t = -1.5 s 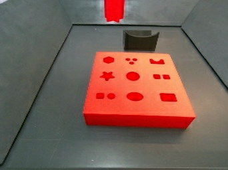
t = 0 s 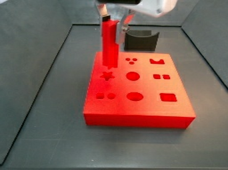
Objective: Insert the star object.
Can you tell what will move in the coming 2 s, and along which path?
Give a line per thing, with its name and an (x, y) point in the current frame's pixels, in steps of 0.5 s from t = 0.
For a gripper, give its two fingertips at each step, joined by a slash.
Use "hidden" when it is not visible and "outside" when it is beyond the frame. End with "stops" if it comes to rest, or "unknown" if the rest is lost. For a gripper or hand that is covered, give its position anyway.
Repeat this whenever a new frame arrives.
red star peg: (110, 44) (110, 51) (109, 57) (107, 59) (109, 64)
robot gripper: (105, 35)/(118, 43) (104, 43)/(118, 50) (104, 49)/(117, 55) (101, 51)/(115, 58) (103, 56)/(116, 63)

